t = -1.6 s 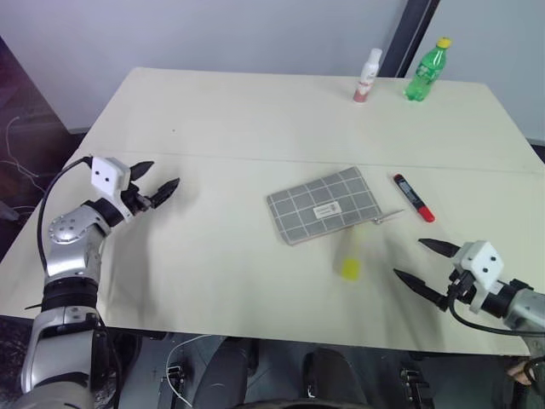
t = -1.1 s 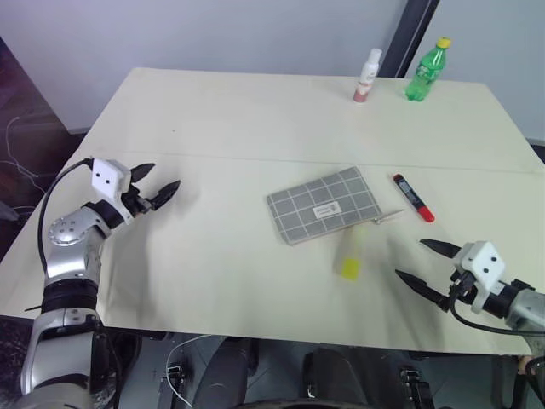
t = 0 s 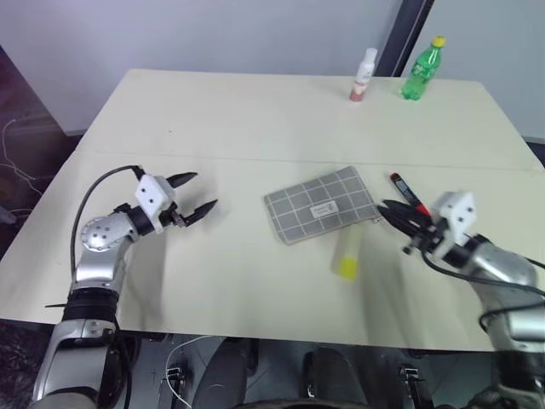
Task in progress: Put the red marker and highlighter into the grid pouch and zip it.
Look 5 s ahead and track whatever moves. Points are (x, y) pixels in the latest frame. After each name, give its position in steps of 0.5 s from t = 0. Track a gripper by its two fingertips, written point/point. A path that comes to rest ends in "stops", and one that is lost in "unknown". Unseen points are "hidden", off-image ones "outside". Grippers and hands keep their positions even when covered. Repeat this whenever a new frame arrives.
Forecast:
gray grid pouch: (324, 205) (321, 205) (318, 205) (316, 203) (313, 200) (304, 189) (300, 184) (303, 182) (309, 182) (311, 183) (306, 181)
left gripper: (198, 173)/(218, 199) (232, 184)/(244, 215) (269, 198)/(274, 232) (280, 205)/(279, 229) (288, 212)/(282, 225) (283, 206)/(277, 216) (281, 202)/(276, 211) (283, 198)/(279, 207) (287, 196)/(284, 205) (290, 199)/(286, 209) (285, 198)/(280, 207)
right gripper: (382, 201)/(376, 205) (360, 197)/(357, 201) (343, 194)/(342, 198) (349, 187)/(341, 195) (355, 178)/(340, 191) (378, 183)/(348, 201) (365, 194)/(347, 203) (330, 205)/(325, 209) (303, 214)/(297, 221) (308, 217)/(300, 231) (372, 219)/(339, 240)

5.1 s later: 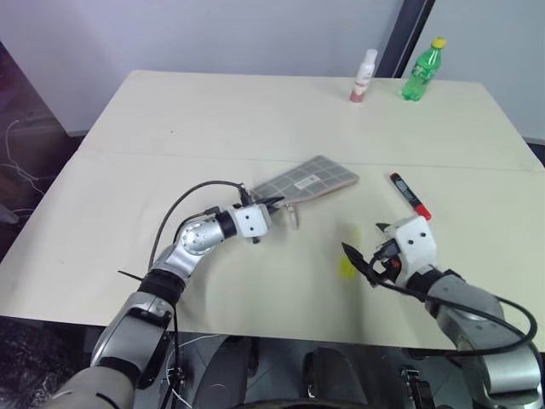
gray grid pouch: (306, 181) (306, 181) (306, 181) (312, 181) (322, 180) (313, 185) (303, 182) (302, 200) (300, 208) (305, 208) (304, 204)
yellow highlighter: (353, 252) (347, 248) (341, 244) (344, 228) (350, 202) (330, 205) (313, 207) (315, 211) (298, 212) (302, 203) (302, 196)
left gripper: (285, 198)/(280, 207) (285, 197)/(281, 206) (285, 196)/(281, 206) (284, 192)/(281, 201) (282, 187)/(282, 194) (285, 201)/(282, 210) (278, 210)/(276, 218) (280, 211)/(275, 220) (277, 212)/(271, 220) (269, 211)/(266, 219) (266, 209)/(261, 217)
right gripper: (376, 223)/(341, 242) (361, 231)/(337, 244) (346, 238)/(332, 247) (347, 223)/(334, 233) (353, 196)/(339, 209) (330, 197)/(321, 211) (310, 199)/(307, 213) (312, 203)/(310, 216) (302, 200)/(297, 226) (322, 180)/(308, 225) (369, 183)/(340, 217)

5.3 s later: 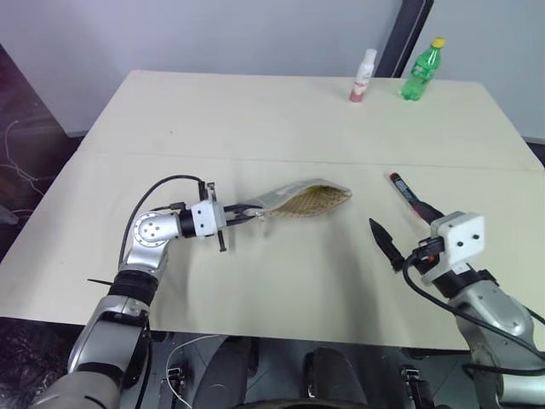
gray grid pouch: (301, 199) (305, 196) (310, 198) (314, 201) (321, 206) (322, 212) (329, 213) (327, 211) (330, 206) (325, 203) (326, 201)
red and black marker: (413, 198) (413, 198) (399, 203) (381, 209) (364, 216) (313, 213) (313, 212) hidden hidden hidden hidden
left gripper: (263, 207)/(259, 216) (268, 205)/(264, 213) (272, 208)/(267, 216) (276, 210)/(271, 218) (282, 215)/(277, 223) (290, 216)/(281, 225) (290, 220)/(283, 228) (296, 217)/(288, 225) (307, 214)/(296, 222) (301, 212)/(291, 222) (295, 209)/(285, 218)
right gripper: (409, 200)/(370, 218) (423, 187)/(395, 189) (408, 198)/(386, 206) (392, 208)/(380, 217) (376, 216)/(372, 226) (323, 211)/(322, 221) (355, 193)/(341, 234) (337, 211)/(313, 240) (303, 228)/(274, 241) (300, 228)/(295, 233) (379, 220)/(374, 222)

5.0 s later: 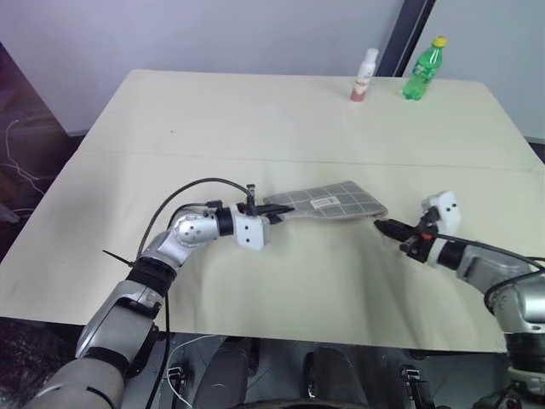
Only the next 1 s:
left gripper: (295, 209)/(285, 218) (275, 175)/(280, 210) (231, 166)/(249, 196)
right gripper: (379, 220)/(374, 222) (403, 216)/(382, 229) (414, 217)/(389, 240)

